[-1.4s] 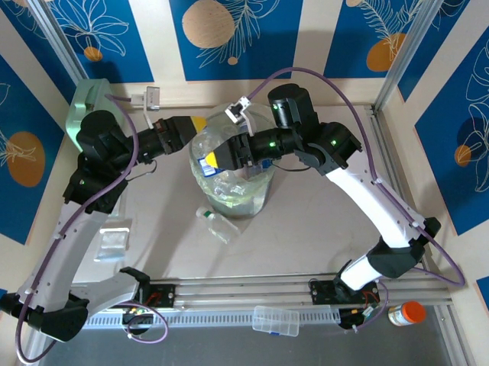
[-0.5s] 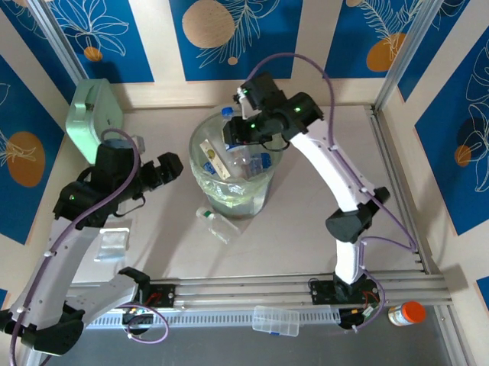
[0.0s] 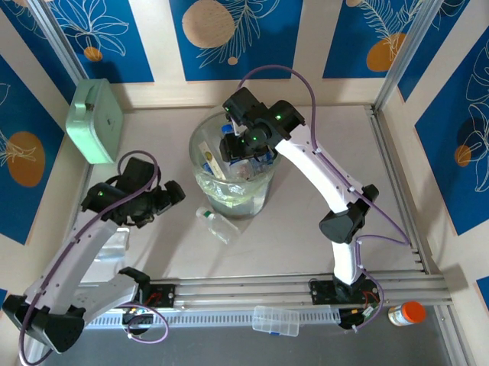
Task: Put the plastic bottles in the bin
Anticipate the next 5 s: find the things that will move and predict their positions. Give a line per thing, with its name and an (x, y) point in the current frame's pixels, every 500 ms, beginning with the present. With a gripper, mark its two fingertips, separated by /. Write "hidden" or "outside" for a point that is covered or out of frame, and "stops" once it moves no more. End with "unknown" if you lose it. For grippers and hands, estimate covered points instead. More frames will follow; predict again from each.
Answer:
clear bottle with green neck: (219, 226) (219, 226) (219, 226) (219, 226) (218, 226) (218, 226) (219, 226) (213, 223) (200, 217) (196, 206) (202, 189)
robot's left gripper: (153, 214)/(178, 197) (176, 222)/(195, 203) (189, 226)/(202, 205) (194, 226)/(202, 212) (194, 226)/(201, 214) (195, 226)/(204, 207) (196, 223)/(199, 217) (193, 213)/(197, 207) (176, 195)/(181, 190) (178, 168)/(183, 165) (183, 151)/(187, 149)
robot's right gripper: (229, 155)/(245, 151) (225, 150)/(252, 144) (242, 138)/(270, 134) (259, 141)/(284, 140) (269, 148)/(293, 148) (269, 151)/(291, 152) (275, 155)/(298, 157) (277, 150)/(300, 152) (251, 162)/(272, 154) (201, 208)/(221, 188) (193, 204)/(211, 188)

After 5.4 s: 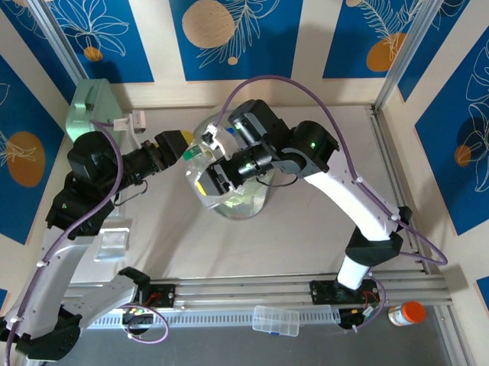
clear bottle with green neck: (206, 175) (241, 138) (260, 123) (256, 138) (258, 140) (259, 141) stops
robot's left gripper: (181, 142)/(191, 135) (155, 138)/(176, 131) (158, 152)/(180, 144) (158, 154)/(181, 146) (155, 156)/(180, 149) (154, 157)/(180, 150) (151, 163)/(178, 155) (150, 162)/(177, 155) (149, 164)/(176, 156) (144, 170)/(173, 162) (123, 161)/(155, 153)
robot's right gripper: (202, 185)/(212, 177) (247, 122)/(260, 119) (254, 139)/(267, 137) (249, 155)/(262, 153) (246, 145)/(268, 142) (255, 144)/(269, 142) (257, 145)/(272, 141) (254, 144)/(276, 139) (259, 145)/(270, 142) (257, 138)/(273, 135) (276, 125)/(310, 122)

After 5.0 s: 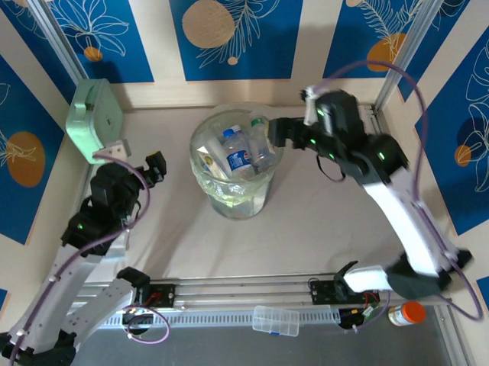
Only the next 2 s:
robot's left gripper: (123, 161)/(155, 153) (131, 163)/(163, 165) (130, 193)/(157, 190) (144, 176)/(170, 177) (146, 174)/(172, 176)
robot's right gripper: (275, 125)/(308, 122) (337, 127)/(366, 142) (320, 189)/(347, 192) (310, 177)/(335, 178) (312, 168)/(337, 168)

